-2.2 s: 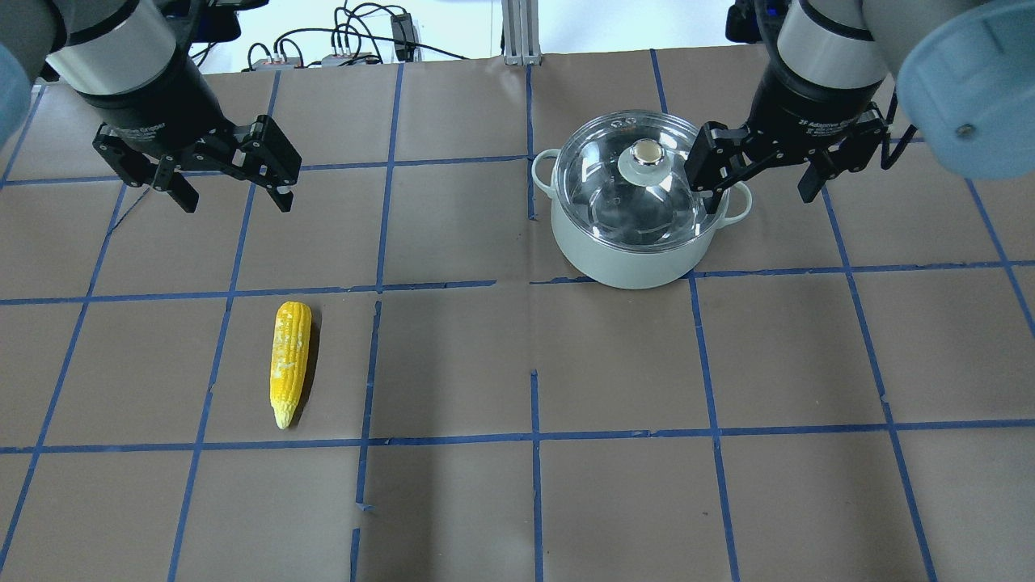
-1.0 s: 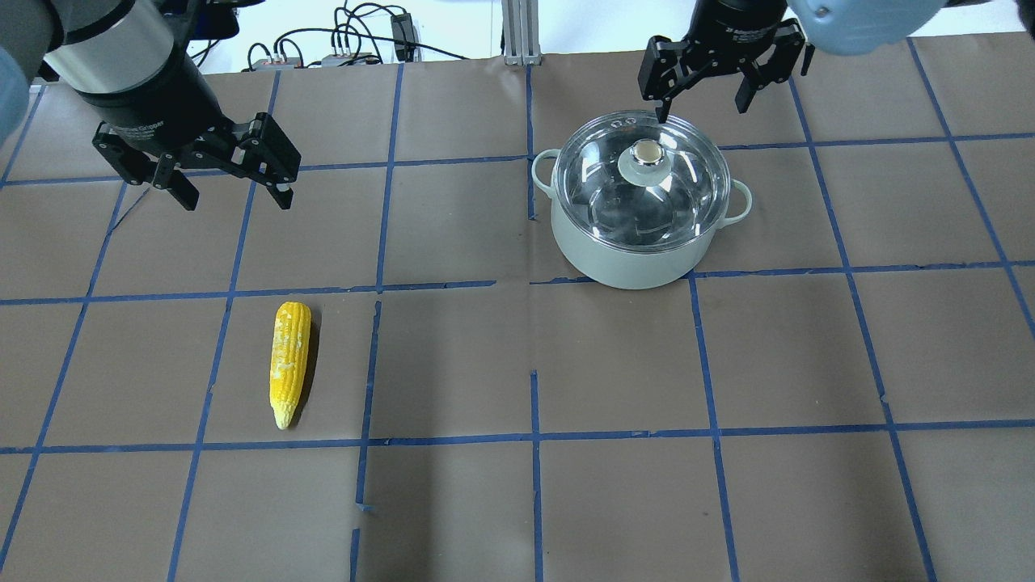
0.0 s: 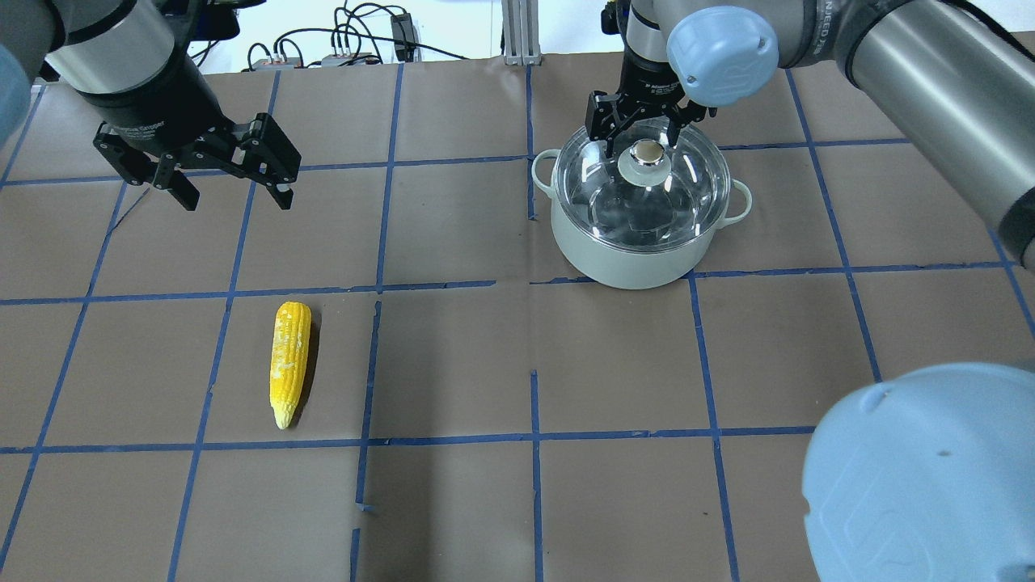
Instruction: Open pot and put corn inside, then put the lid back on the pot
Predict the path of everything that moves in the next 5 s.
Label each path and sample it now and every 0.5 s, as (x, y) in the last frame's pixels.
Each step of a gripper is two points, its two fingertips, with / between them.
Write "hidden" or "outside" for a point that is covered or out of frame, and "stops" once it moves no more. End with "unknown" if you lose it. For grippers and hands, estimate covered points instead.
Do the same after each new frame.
glass pot lid: (640, 179) (640, 179) (640, 179) (640, 179) (656, 168) (715, 179) (774, 215) (790, 244) stops
robot's left gripper: (199, 203)/(285, 202) (198, 203)/(285, 202) (198, 202)/(285, 201) (198, 201)/(285, 201) (197, 200)/(283, 199) (195, 211)/(278, 213) (205, 251)/(274, 257) (243, 296)/(304, 298) (265, 321)/(321, 323) (270, 334)/(316, 335) (286, 320)/(310, 320)
robot's right gripper: (608, 154)/(666, 145) (612, 154)/(667, 146) (618, 162)/(665, 154) (622, 166)/(662, 160) (632, 159)/(667, 153) (687, 136)/(732, 129) (764, 202)/(814, 197) (770, 222)/(820, 217) stops

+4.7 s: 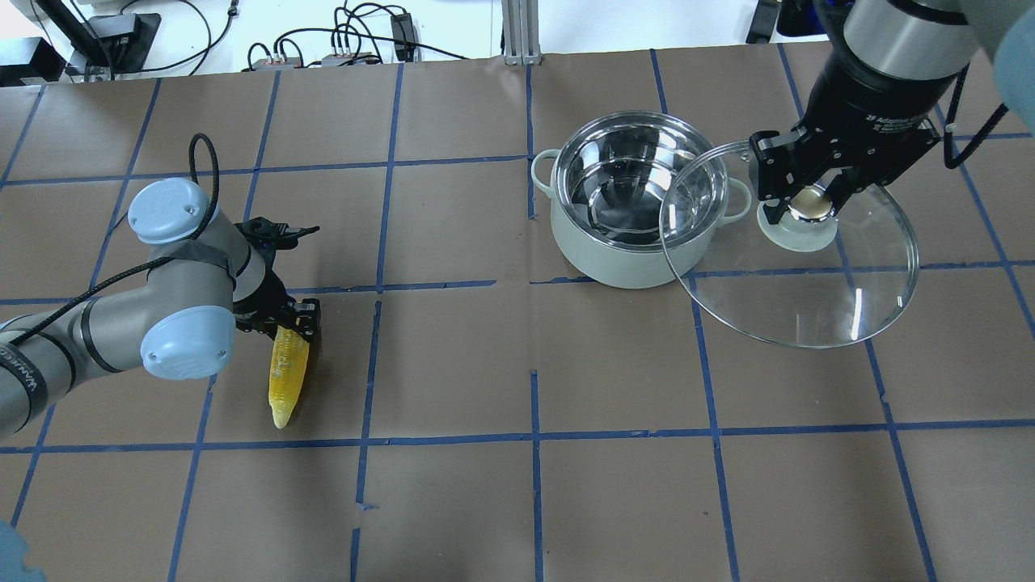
glass pot lid: (789, 241) (792, 241) (799, 244) (815, 248) (849, 261) (856, 275) (855, 276) (853, 276) (852, 276) (849, 272) (799, 248)
yellow corn cob: (288, 365) (304, 336) (377, 281) (453, 226) (522, 184) (567, 176) (608, 167) (631, 185) (647, 197) stops
robot's left gripper: (276, 334)/(311, 334) (299, 303)/(315, 302) (383, 228)/(400, 226) (468, 173)/(486, 172) (511, 146)/(529, 144) (554, 143)/(570, 141) (593, 128)/(609, 126) (552, 147)/(606, 141) (429, 158)/(496, 153) (288, 192)/(360, 188) (189, 216)/(271, 214)
robot's right gripper: (769, 218)/(819, 213) (771, 218)/(821, 213) (773, 220)/(822, 215) (805, 226)/(857, 218) (820, 241)/(873, 233) (825, 254)/(878, 245) (824, 254)/(878, 245) (823, 255)/(877, 245) (822, 254)/(875, 245) (821, 251)/(874, 241) (725, 197)/(771, 192)

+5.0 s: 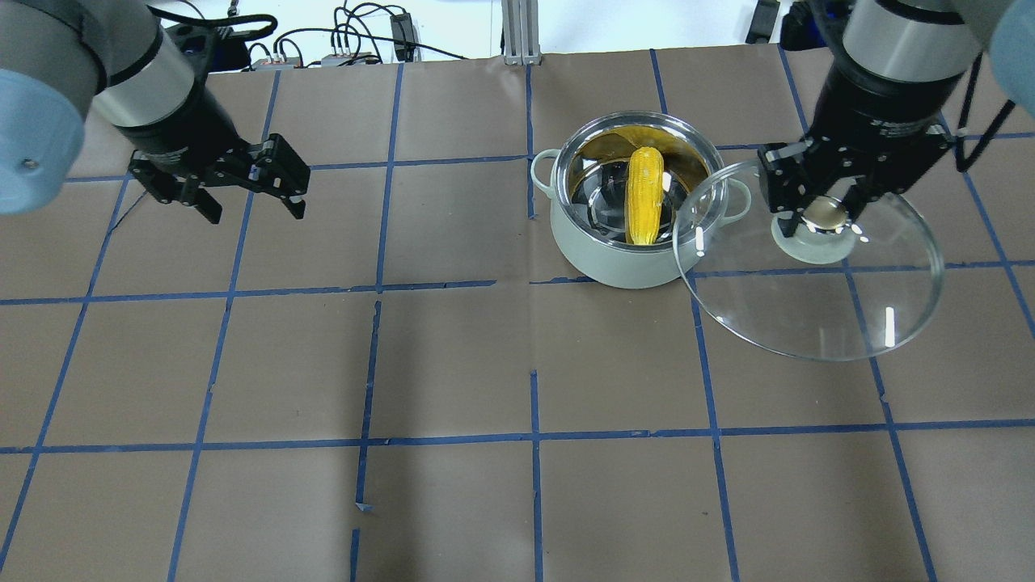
glass pot lid: (809, 254) (675, 170) (648, 154) (644, 152) (644, 155) (648, 162) (647, 176) stops
robot's left gripper: (192, 217)/(273, 214) (185, 203)/(269, 199) (190, 194)/(274, 189) (213, 192)/(296, 190) (196, 178)/(285, 175) (210, 174)/(299, 173) (218, 175)/(306, 174) (220, 158)/(307, 157) stops
robot's right gripper: (733, 202)/(780, 197) (637, 137)/(677, 130) (629, 133)/(666, 127) (628, 132)/(665, 126) (628, 135)/(663, 129) (633, 144)/(667, 137) (632, 163)/(666, 157) stops

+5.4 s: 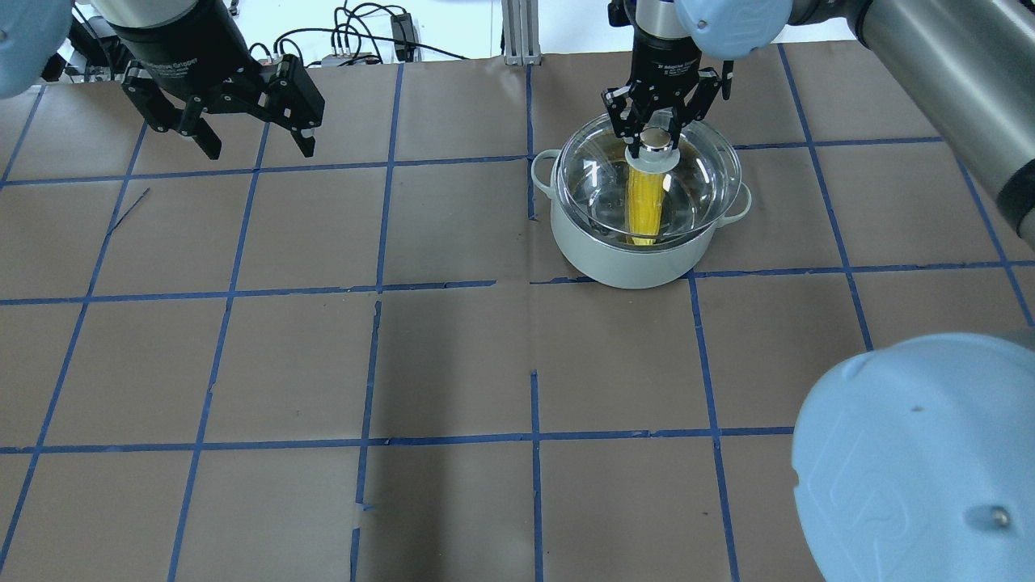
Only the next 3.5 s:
robot's right gripper: (634, 156)/(668, 149) (631, 157)/(665, 151) (627, 161)/(661, 155) (627, 158)/(661, 151) (628, 156)/(662, 150) (617, 151)/(668, 142) (616, 140)/(680, 129) (653, 152)/(730, 141)

